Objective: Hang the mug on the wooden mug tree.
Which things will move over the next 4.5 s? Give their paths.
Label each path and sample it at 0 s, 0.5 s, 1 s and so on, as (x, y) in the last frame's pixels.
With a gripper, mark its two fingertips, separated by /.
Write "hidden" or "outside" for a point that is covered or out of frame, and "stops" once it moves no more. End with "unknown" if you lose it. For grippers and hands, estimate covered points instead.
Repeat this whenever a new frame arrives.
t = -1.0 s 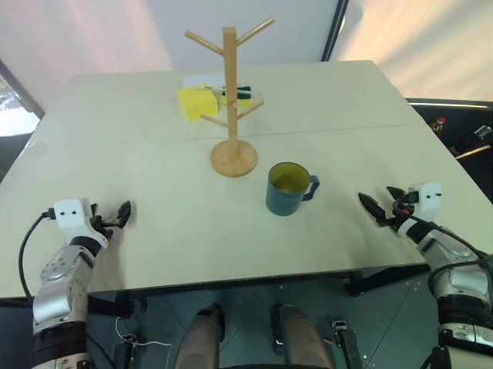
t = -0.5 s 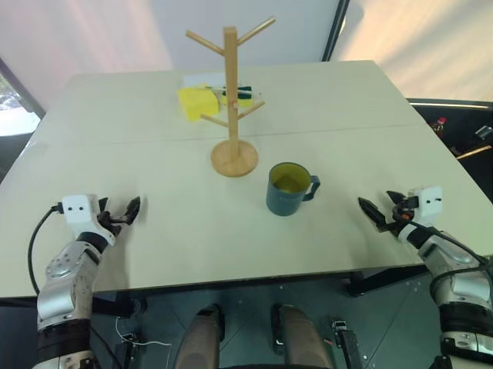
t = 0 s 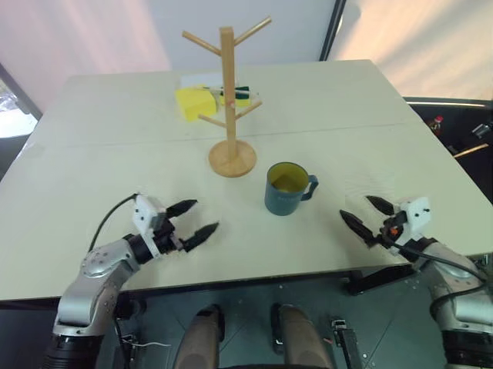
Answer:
blue mug with yellow interior: (289, 189) (289, 189) (289, 189) (288, 190) (273, 177) (239, 136) (226, 129) (221, 129) (227, 130) (238, 131)
left gripper: (197, 201)/(219, 223) (226, 211)/(243, 244) (227, 212)/(245, 244) (222, 207)/(241, 239) (201, 188)/(222, 219) (169, 164)/(194, 192) (165, 152)/(192, 181) (162, 144)/(190, 173) (161, 141)/(190, 170) (160, 139)/(189, 168)
right gripper: (340, 210)/(366, 196) (311, 200)/(337, 185) (304, 195)/(328, 179) (307, 189)/(312, 183) (289, 166)/(293, 160) (248, 115)/(253, 110) (234, 107)/(239, 102) (227, 108)/(232, 104) (232, 109)/(239, 99) (245, 110)/(255, 92)

